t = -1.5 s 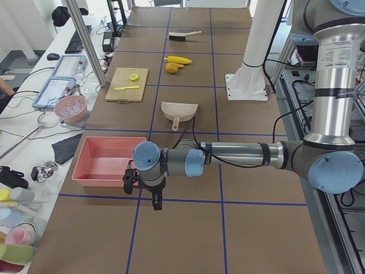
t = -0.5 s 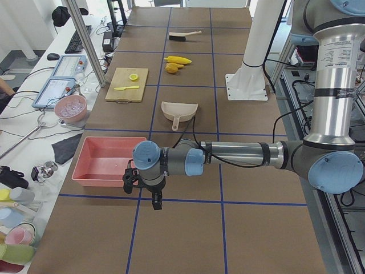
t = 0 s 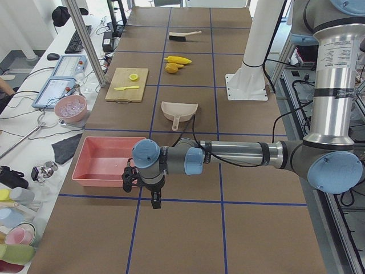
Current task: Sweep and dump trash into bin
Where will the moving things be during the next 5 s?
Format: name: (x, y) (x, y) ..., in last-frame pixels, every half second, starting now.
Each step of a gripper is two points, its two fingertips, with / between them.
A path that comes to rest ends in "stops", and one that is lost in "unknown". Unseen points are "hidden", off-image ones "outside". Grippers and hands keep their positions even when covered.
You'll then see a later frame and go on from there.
robot's left gripper: (159, 204)/(159, 183) (142, 181)/(144, 161) (137, 145)/(143, 129) (138, 126)/(152, 115) (149, 112)/(165, 106) (155, 110)/(171, 106) (156, 111)/(172, 108) (161, 113)/(176, 111) (167, 115)/(182, 114) (172, 121)/(187, 120) (174, 127)/(189, 125)
robot's right gripper: outside outside (190, 1)/outside (188, 8)/(189, 3) (189, 21)/(191, 17) (191, 29)/(192, 24) (192, 31)/(193, 26) (194, 34)/(195, 29) (195, 35)/(196, 31) stops

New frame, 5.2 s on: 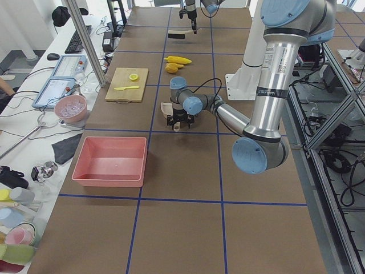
beige dustpan: (179, 113) (179, 113) (178, 114) (178, 114) (178, 114) (177, 114) (175, 113) (172, 108) (170, 101) (167, 93) (165, 85)
hand brush with black bristles: (182, 34) (181, 32) (181, 32) (180, 33) (180, 35) (179, 40) (178, 44) (178, 46) (181, 48) (184, 50) (187, 52)
robot's left gripper: (174, 128)/(188, 127) (173, 130)/(188, 128) (174, 128)/(187, 127) (177, 128)/(186, 127) (177, 130)/(186, 129) (178, 131)/(183, 130) (176, 131)/(181, 130) (175, 124)/(180, 123) (168, 111)/(173, 110) (161, 99)/(166, 99) (158, 96)/(162, 96)
robot's right gripper: (195, 33)/(195, 31) (196, 31)/(196, 30) (195, 29)/(194, 28) (195, 31)/(194, 31) (193, 32)/(193, 32) (190, 36)/(190, 36) (193, 43)/(193, 43) (192, 43)/(193, 43) (192, 44)/(193, 43) (193, 44)/(193, 44) (198, 47)/(199, 47)

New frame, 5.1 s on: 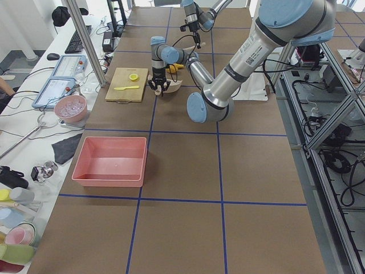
hand brush with black bristles: (187, 52) (188, 53) (188, 54) (188, 54) (188, 54) (188, 54) (188, 54) (190, 57) (191, 59) (192, 61) (191, 63)
robot's left gripper: (157, 96)/(162, 96) (159, 96)/(163, 97) (161, 96)/(165, 97) (163, 95)/(167, 95) (165, 95)/(169, 95) stops
robot's right gripper: (199, 48)/(199, 47) (201, 50)/(202, 49) (201, 50)/(201, 50) (200, 51)/(201, 50) (200, 52)/(200, 51) (200, 50)/(200, 50) (200, 48)/(200, 49) (202, 53)/(202, 54) (205, 57)/(204, 57) (205, 58)/(205, 58) (203, 60)/(203, 60)

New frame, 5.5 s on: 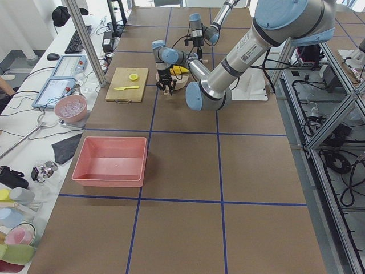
yellow toy corn cob: (177, 70) (175, 70) (174, 71) (174, 71) (174, 71) (174, 71) (173, 71) (173, 72) (172, 72) stops
robot's right gripper: (201, 63)/(201, 63) (200, 63)/(200, 63) (198, 55)/(198, 55) (199, 53)/(199, 54) (198, 53)/(198, 54) (198, 54)/(198, 55) (198, 55)/(198, 56) (197, 58)/(197, 58) (195, 63)/(195, 63) (194, 64)/(194, 64) (195, 66)/(195, 67)

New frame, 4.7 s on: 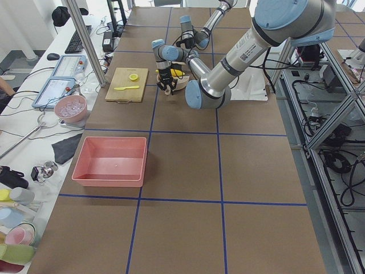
hand brush with black bristles: (182, 65) (182, 66) (183, 68) (181, 65) (181, 63) (182, 63) (181, 66) (180, 68) (180, 70) stops
robot's right gripper: (194, 64)/(194, 65) (195, 67)/(195, 68) (195, 69)/(195, 69) (193, 63)/(194, 63) (194, 59)/(194, 59) (195, 61)/(196, 61) (196, 64)/(196, 64) (196, 67)/(196, 67) (195, 68)/(195, 69) (194, 70)/(195, 70) (195, 73)/(196, 73)

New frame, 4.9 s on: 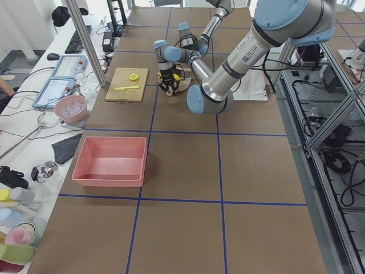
beige dustpan: (175, 84) (175, 85) (176, 86) (176, 87) (176, 88) (176, 89) (176, 90) (171, 87) (166, 84) (161, 84) (153, 95)
hand brush with black bristles: (179, 72) (179, 73) (178, 73) (177, 71) (175, 68) (171, 62) (168, 57) (164, 47) (160, 37) (157, 29) (157, 27)
yellow toy corn cob: (171, 77) (171, 78) (171, 79) (171, 80) (172, 81) (172, 82) (173, 83) (167, 78) (161, 73) (155, 71) (146, 79)
orange-brown toy potato: (165, 79) (165, 81) (166, 82) (166, 83) (167, 83) (167, 84) (167, 85) (162, 82) (158, 78) (153, 78) (145, 88)
robot's left gripper: (170, 97)/(175, 96) (171, 98)/(175, 97) (171, 99)/(175, 98) (171, 100)/(175, 100) (171, 101)/(175, 101) (170, 103)/(175, 103) (170, 103)/(174, 104) (168, 100)/(173, 100) (165, 97)/(169, 97) (161, 98)/(167, 98) (153, 107)/(159, 107)
robot's right gripper: (195, 72)/(195, 73) (195, 73)/(196, 74) (195, 74)/(195, 74) (194, 73)/(194, 73) (192, 71)/(192, 71) (188, 65)/(188, 65) (182, 56)/(183, 57) (178, 48)/(178, 49) (175, 40)/(175, 41) (173, 34)/(172, 35) (174, 33)/(172, 34)

